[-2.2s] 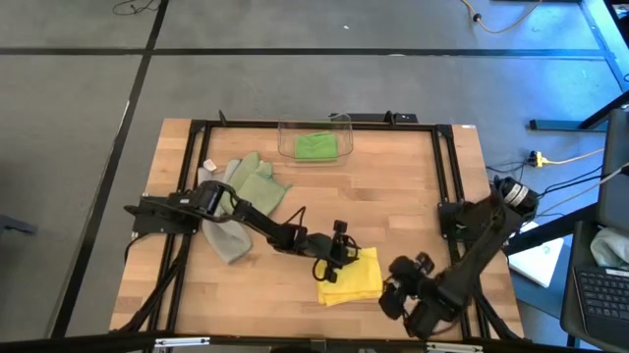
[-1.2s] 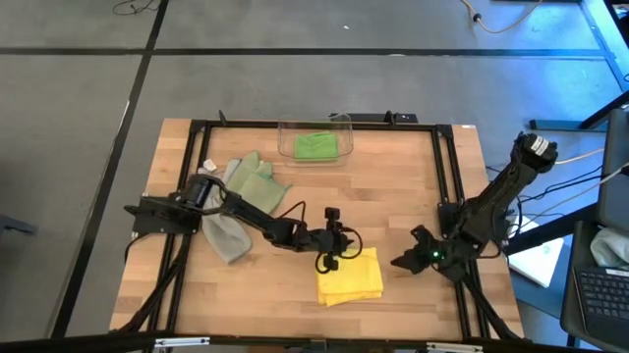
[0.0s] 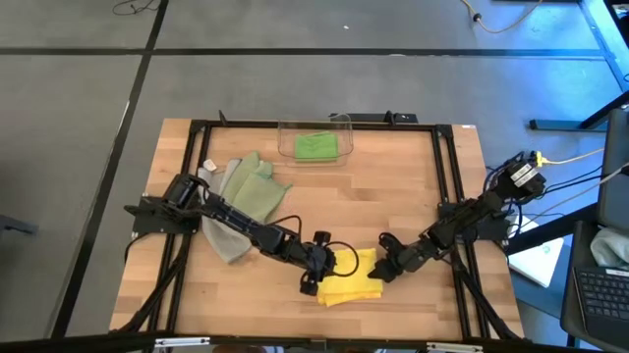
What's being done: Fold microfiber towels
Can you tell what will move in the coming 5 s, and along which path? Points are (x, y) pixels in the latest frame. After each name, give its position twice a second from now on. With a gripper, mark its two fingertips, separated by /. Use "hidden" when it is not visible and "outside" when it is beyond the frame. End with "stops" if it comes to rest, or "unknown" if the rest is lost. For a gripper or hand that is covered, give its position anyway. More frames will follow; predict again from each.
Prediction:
yellow microfiber towel: (350, 276) (347, 273) (349, 274) (350, 276) (358, 270) (379, 240) (368, 240) (363, 245) (360, 247) stops
robot's left gripper: (336, 265)/(334, 274) (339, 263)/(337, 272) (342, 263)/(340, 272) (342, 262)/(340, 271) (344, 245)/(344, 254) (346, 246)/(346, 255) (346, 246)/(346, 255) (345, 245)/(345, 254) (346, 251)/(345, 260) (345, 253)/(344, 262) (336, 241)/(336, 249)
robot's right gripper: (368, 275)/(374, 271) (360, 268)/(365, 263) (359, 268)/(361, 265) (353, 276)/(354, 275) (378, 257)/(378, 257) (395, 219)/(395, 219) (382, 233)/(382, 232) (365, 233)/(365, 232) stops

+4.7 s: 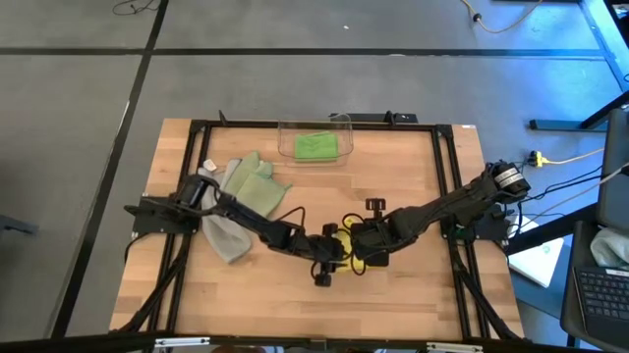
yellow microfiber towel: (358, 245) (354, 245) (351, 245) (350, 246) (349, 246) (347, 243) stops
robot's left gripper: (348, 257)/(347, 265) (339, 243)/(339, 251) (342, 248)/(342, 256) (338, 239)/(338, 248) (337, 233)/(338, 241) (337, 233)/(339, 241) (328, 225)/(329, 234) (326, 222)/(325, 230) (335, 209)/(332, 222) (342, 212)/(339, 228) (349, 220)/(346, 237)
robot's right gripper: (365, 230)/(365, 229) (365, 234)/(365, 233) (364, 239)/(364, 238) (359, 241)/(359, 240) (359, 245)/(359, 245) (359, 233)/(359, 233) stops

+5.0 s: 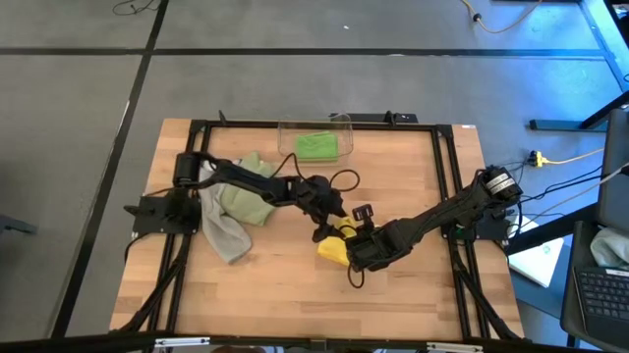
robot's left gripper: (349, 220)/(346, 237) (349, 221)/(346, 236) (351, 229)/(350, 234) (347, 229)/(347, 229) (346, 221)/(346, 221) (344, 221)/(344, 221) (343, 220)/(343, 220) (338, 225)/(338, 225) (335, 235)/(335, 235) (336, 229)/(336, 229) (340, 237)/(340, 237)
robot's right gripper: (358, 233)/(358, 232) (359, 234)/(358, 233) (358, 233)/(358, 232) (360, 231)/(359, 228) (356, 249)/(355, 244) (346, 255)/(345, 249) (352, 254)/(352, 248) stops

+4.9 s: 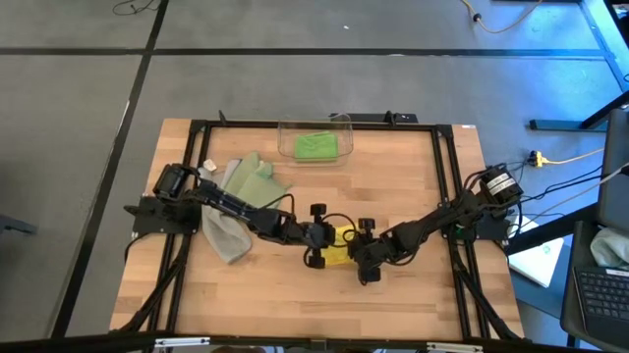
yellow microfiber towel: (343, 244) (343, 244) (343, 241) (342, 238) (341, 238) (340, 238) (340, 237) (338, 244) (336, 251) (334, 257) (335, 261)
robot's left gripper: (339, 237)/(339, 237) (339, 234)/(339, 234) (338, 226)/(338, 226) (339, 222)/(339, 222) (341, 227)/(341, 227) (339, 228)/(339, 228) (340, 228)/(340, 228) (339, 229)/(339, 229) (336, 242)/(336, 242) (332, 256)/(332, 256) (332, 259)/(332, 259)
robot's right gripper: (353, 252)/(353, 247) (342, 250)/(341, 244) (342, 247)/(342, 247) (335, 241)/(335, 241) (329, 238)/(329, 238) (330, 240)/(330, 239) (325, 233)/(325, 233) (325, 237)/(325, 237) (337, 245)/(338, 245) (349, 235)/(349, 235) (361, 240)/(361, 240)

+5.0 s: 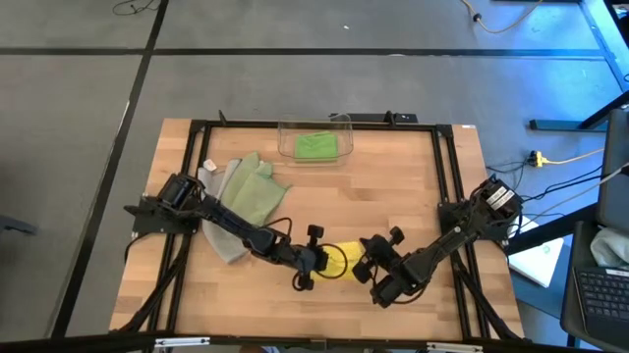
yellow microfiber towel: (335, 261) (329, 277) (327, 287) (324, 293) (321, 296) (318, 298) (316, 299) (313, 299) (312, 294) (313, 289) (313, 288)
robot's left gripper: (332, 259)/(332, 259) (327, 276)/(327, 276) (322, 284)/(320, 287) (312, 294)/(309, 295) (309, 298)/(306, 299) (310, 296)/(306, 297) (309, 295)/(306, 296) (299, 277)/(296, 278) (294, 261)/(292, 264) (296, 278)/(293, 281) (290, 273)/(285, 275)
robot's right gripper: (361, 240)/(361, 240) (361, 246)/(362, 245) (366, 243)/(367, 242) (368, 242)/(369, 241) (354, 262)/(355, 261) (320, 294)/(320, 294) (315, 305)/(315, 304) (315, 305)/(315, 305) (313, 301)/(313, 300) (316, 292)/(316, 291) (318, 295)/(318, 294)

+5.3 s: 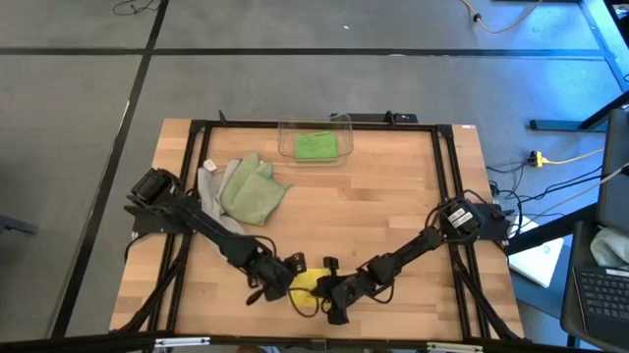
yellow microfiber towel: (313, 288) (313, 288) (314, 288) (314, 288) (316, 283) (319, 268) (325, 235) (329, 182) (328, 134) (322, 132) (322, 136)
robot's left gripper: (297, 274)/(285, 278) (305, 281)/(288, 284) (314, 289)/(299, 293) (309, 288)/(298, 293) (302, 290)/(301, 290) (305, 286)/(305, 286) (319, 252)/(319, 252) (332, 164)/(332, 164) (319, 127)/(319, 127) (315, 130)/(315, 130) (321, 135)/(321, 135)
robot's right gripper: (317, 295)/(317, 294) (317, 295)/(317, 294) (317, 295)/(317, 294) (317, 294)/(317, 294) (316, 294)/(316, 292) (322, 290)/(322, 288) (358, 272)/(358, 271) (365, 260)/(365, 258) (367, 250)/(368, 248) (368, 244)/(368, 242) (367, 240)/(368, 239)

